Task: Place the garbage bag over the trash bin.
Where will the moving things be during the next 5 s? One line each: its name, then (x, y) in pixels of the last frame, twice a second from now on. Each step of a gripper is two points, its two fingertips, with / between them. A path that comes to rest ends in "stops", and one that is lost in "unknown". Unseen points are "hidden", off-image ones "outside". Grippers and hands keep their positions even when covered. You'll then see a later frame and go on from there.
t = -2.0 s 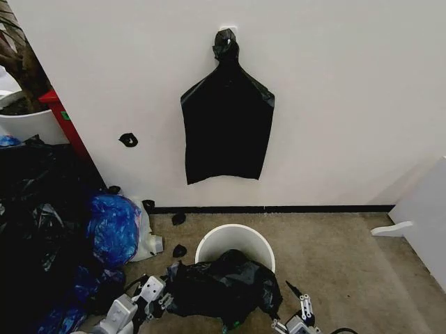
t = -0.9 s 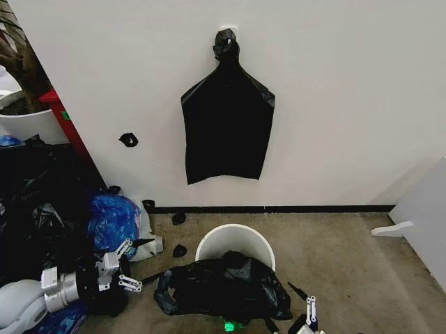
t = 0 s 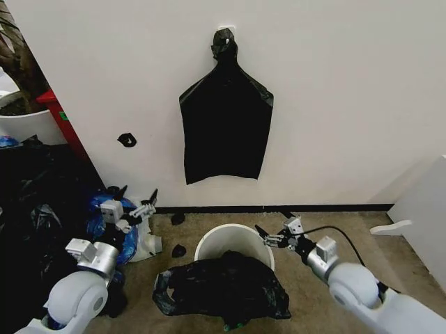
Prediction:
black garbage bag: (223, 288) (223, 288) (226, 286) (225, 262) (230, 241) (228, 239) (228, 239) (233, 233) (234, 230) stops
white trash bin: (235, 266) (235, 266) (237, 266) (240, 250) (250, 238) (250, 242) (249, 245) stops
robot's left gripper: (126, 189)/(155, 192) (114, 197)/(143, 196) (112, 206)/(141, 203) (106, 210)/(135, 206) (104, 216)/(134, 210) (106, 220)/(136, 213) (103, 222)/(134, 215) (113, 216)/(142, 210) (119, 213)/(147, 210) (119, 211)/(147, 208) (117, 210)/(146, 207)
robot's right gripper: (278, 211)/(257, 225) (257, 223)/(242, 240) (253, 226)/(243, 235) (259, 229)/(257, 229) (280, 222)/(279, 222) (280, 235)/(279, 235) (275, 234)/(272, 232) (269, 224)/(250, 221) (266, 214)/(241, 212) (260, 222)/(248, 220) (249, 216)/(249, 216)

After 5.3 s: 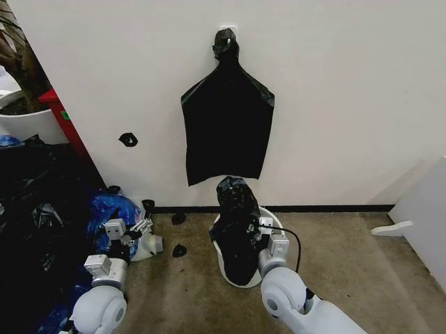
black garbage bag: (237, 230) (238, 230) (240, 230) (243, 230) (243, 228) (244, 228) (235, 230) (226, 234) (223, 239) (220, 233) (221, 236)
robot's left gripper: (118, 209)/(146, 206) (118, 211)/(146, 208) (119, 212)/(147, 209) (119, 212)/(147, 209) (119, 212)/(147, 209) (118, 213)/(146, 210) (118, 211)/(146, 208) (118, 211)/(146, 208) (155, 201)/(178, 202) (201, 220)/(223, 224) (207, 216)/(230, 224)
robot's right gripper: (252, 215)/(252, 215) (262, 215)/(249, 215) (272, 222)/(255, 222) (272, 222)/(264, 222) (280, 226)/(261, 227) (272, 226)/(266, 226) (256, 218)/(256, 218) (238, 213)/(238, 213) (223, 221)/(223, 221) (221, 214)/(221, 214) (217, 219)/(217, 219)

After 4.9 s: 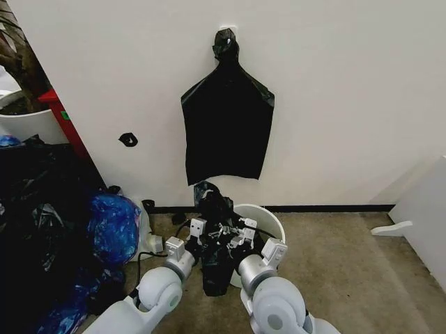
black garbage bag: (220, 237) (223, 235) (235, 231) (238, 224) (231, 211) (225, 208) (221, 212) (223, 207) stops
white trash bin: (249, 245) (249, 245) (246, 246) (238, 245) (225, 232) (220, 216) (217, 211) (220, 207) (222, 214) stops
robot's left gripper: (206, 215)/(229, 222) (204, 219)/(222, 225) (214, 226)/(224, 231) (214, 219)/(215, 220) (201, 198)/(201, 198) (202, 185)/(203, 186) (192, 178)/(193, 179) (193, 183)/(193, 183) stops
robot's right gripper: (218, 219)/(218, 219) (227, 212)/(227, 212) (260, 206)/(260, 206) (272, 207)/(271, 207) (274, 212)/(273, 212) (249, 247)/(249, 247) (235, 266)/(234, 266) (227, 250)/(210, 264) (253, 224)/(227, 235) (242, 230)/(231, 235) (226, 235)/(226, 235)

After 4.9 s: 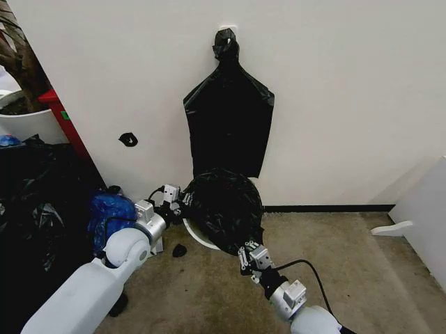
black garbage bag: (224, 209) (227, 213) (233, 216) (237, 213) (236, 211) (235, 209) (231, 216) (230, 216) (236, 218) (242, 220) (245, 229)
white trash bin: (222, 211) (228, 209) (233, 212) (235, 211) (234, 210) (233, 209) (229, 210) (229, 211) (236, 213) (243, 217) (246, 226)
robot's left gripper: (195, 185)/(195, 186) (199, 185)/(199, 185) (203, 194)/(204, 194) (202, 190)/(203, 190) (201, 193)/(201, 193) (203, 194)/(204, 194) (198, 193)/(199, 193) (197, 194)/(198, 194) (206, 195)/(206, 195) (209, 200)/(210, 200) (211, 207)/(212, 208)
robot's right gripper: (232, 233)/(232, 233) (214, 259)/(214, 259) (229, 255)/(229, 255) (247, 249)/(244, 257) (254, 238)/(247, 267) (254, 230)/(244, 268) (264, 232)/(254, 261) (287, 218)/(277, 247) (256, 185)/(239, 194) (242, 209)/(241, 209) (245, 202)/(245, 203)

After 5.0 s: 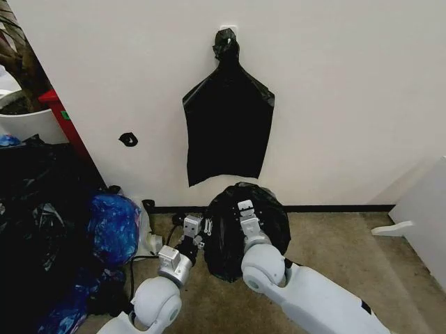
black garbage bag: (245, 229) (248, 234) (245, 233) (248, 235) (250, 237) (250, 237) (251, 235) (252, 236) (253, 237) (246, 226) (237, 213)
white trash bin: (246, 226) (249, 230) (247, 228) (249, 229) (251, 231) (251, 231) (251, 230) (252, 231) (253, 232) (246, 222) (237, 210)
robot's left gripper: (211, 207)/(212, 208) (215, 209)/(216, 209) (212, 206)/(213, 206) (215, 206)/(215, 206) (215, 206)/(215, 206) (217, 207)/(217, 207) (218, 206)/(218, 206) (216, 206)/(217, 206) (219, 207)/(219, 208) (215, 204)/(215, 204) (201, 195)/(202, 195)
robot's right gripper: (245, 202)/(245, 203) (257, 205)/(257, 205) (239, 218)/(239, 218) (255, 220)/(255, 220) (247, 212)/(247, 212) (237, 219)/(237, 219) (251, 212)/(251, 212) (238, 213)/(238, 213) (250, 203)/(250, 203) (235, 215)/(235, 215) (239, 200)/(229, 206)

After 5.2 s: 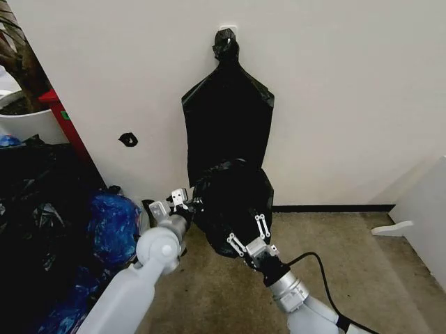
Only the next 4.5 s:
black garbage bag: (233, 207) (228, 201) (224, 194) (223, 193) (223, 201) (218, 218) (214, 225) (215, 229) (219, 231) (225, 239)
white trash bin: (233, 205) (229, 200) (226, 196) (226, 194) (225, 198) (220, 211) (219, 216) (221, 219) (223, 222) (226, 230)
robot's left gripper: (201, 195)/(201, 195) (190, 194)/(190, 193) (191, 194)/(192, 194) (192, 194)/(192, 194) (193, 192)/(193, 192) (189, 201)/(189, 201) (189, 197)/(189, 197) (189, 197)/(189, 197) (194, 200)/(195, 201) (189, 201)/(190, 201)
robot's right gripper: (239, 200)/(223, 212) (248, 214)/(223, 234) (258, 213)/(237, 229) (260, 212)/(240, 227) (258, 216)/(238, 237) (270, 173)/(243, 196) (264, 187)/(245, 211) (264, 188)/(246, 210) (276, 176)/(256, 194) (289, 162)/(260, 177)

